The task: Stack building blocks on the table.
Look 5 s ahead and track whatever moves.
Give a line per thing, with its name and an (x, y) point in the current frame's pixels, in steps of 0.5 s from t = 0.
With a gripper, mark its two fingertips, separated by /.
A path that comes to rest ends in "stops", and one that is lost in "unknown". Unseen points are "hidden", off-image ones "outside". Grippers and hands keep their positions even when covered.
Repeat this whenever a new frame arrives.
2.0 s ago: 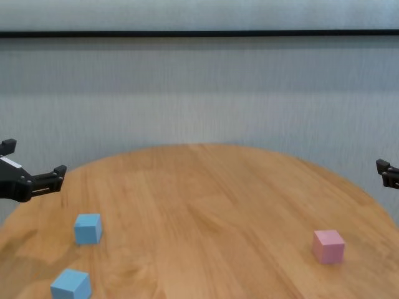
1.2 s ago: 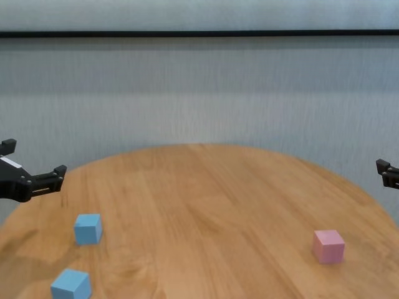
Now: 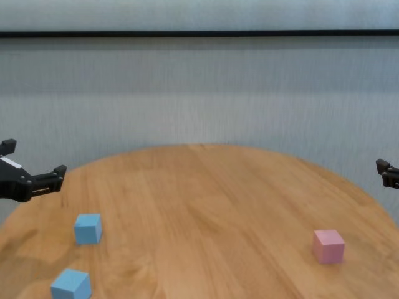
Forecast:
robot's left gripper: (15, 140)/(61, 164) (17, 165)/(61, 185) (20, 197)/(59, 212) (21, 231)/(58, 249) (29, 242)/(66, 262) (40, 242)/(76, 264) (47, 249)/(82, 273) (56, 254)/(91, 278) (61, 260)/(96, 284) (60, 265)/(96, 289) (54, 270)/(91, 293)

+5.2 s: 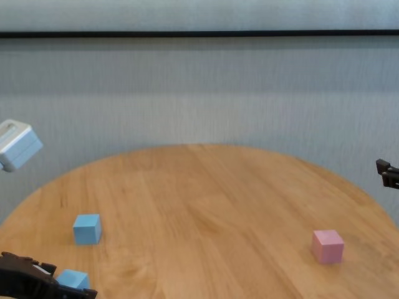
light blue cube: (71, 288) (70, 286) (70, 284) (70, 282) (93, 267) (134, 244) (180, 226) (195, 239) (194, 248) (194, 254) (193, 257)
robot's left gripper: (51, 271)/(89, 294) (52, 273)/(86, 294) (58, 276)/(81, 290) (65, 275)/(81, 285) (87, 259)/(100, 271) (129, 235)/(142, 247) (172, 222)/(185, 234) (191, 232)/(204, 243) (191, 241)/(205, 252) (188, 239)/(208, 255) (190, 224)/(219, 247)

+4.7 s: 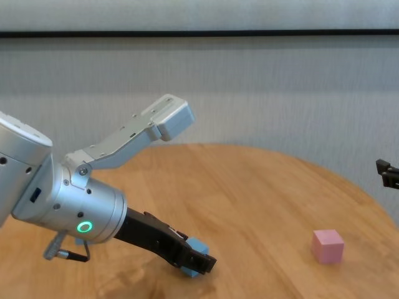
robot's left gripper: (188, 236)/(212, 255) (184, 204)/(217, 226) (122, 131)/(162, 141) (79, 110)/(122, 116) (85, 113)/(128, 119) (88, 115)/(130, 121) stops
robot's right gripper: (376, 163)/outside (376, 163)/outside (376, 163)/outside (361, 168)/outside (332, 183)/(374, 165) (313, 218)/(355, 201) (305, 242)/(349, 223) (305, 243)/(352, 227) (304, 246)/(352, 234) (302, 249)/(351, 240) (297, 248)/(345, 239)

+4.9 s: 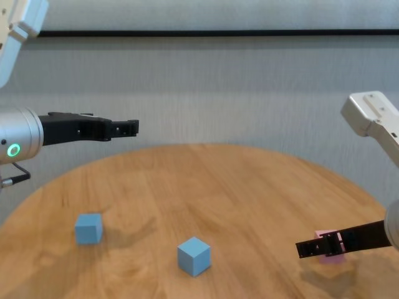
pink cube: (329, 247) (329, 247) (329, 247) (329, 247) (329, 247) (305, 234) (275, 219) (239, 221) (212, 230) (209, 235) (209, 238)
robot's right gripper: (298, 248)/(346, 239) (296, 246)/(344, 238) (295, 245)/(342, 238) (297, 245)/(340, 238) (303, 244)/(334, 239) (306, 240)/(325, 237) (271, 221)/(288, 215) (219, 221)/(234, 212) (196, 230)/(210, 220) (195, 237)/(208, 227) (193, 239)/(206, 229)

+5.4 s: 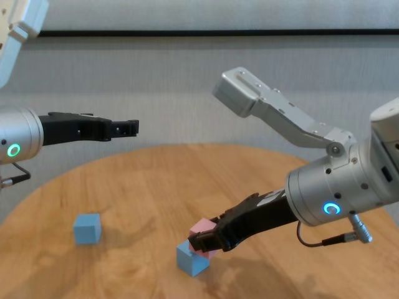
pink cube: (204, 239) (199, 238) (195, 236) (191, 235) stops
robot's left gripper: (90, 116)/(132, 122) (90, 116)/(132, 122) (90, 116)/(132, 122) (90, 116)/(132, 122) (90, 116)/(132, 122) (90, 116)/(132, 122) (90, 116)/(132, 122) (90, 116)/(132, 122) (90, 116)/(132, 122) (86, 129)/(130, 134) (83, 154)/(133, 161)
robot's right gripper: (189, 240)/(202, 230) (185, 240)/(198, 230) (180, 239)/(193, 229) (177, 239)/(190, 229) (175, 240)/(190, 230) (171, 243)/(193, 227) (162, 218)/(195, 196) (187, 163)/(225, 140) (249, 128)/(288, 106) (265, 124)/(305, 102) (260, 125)/(300, 103)

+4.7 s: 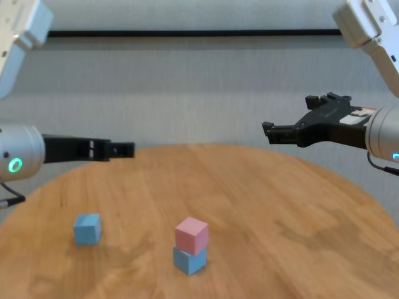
robot's left gripper: (85, 138)/(132, 144) (83, 164)/(134, 172) (77, 187)/(130, 196) (69, 201)/(121, 210) (66, 208)/(118, 217) (64, 214)/(115, 222) (64, 219)/(114, 226) (64, 219)/(114, 226) (66, 218)/(113, 225) (71, 218)/(106, 224) (79, 219)/(101, 222)

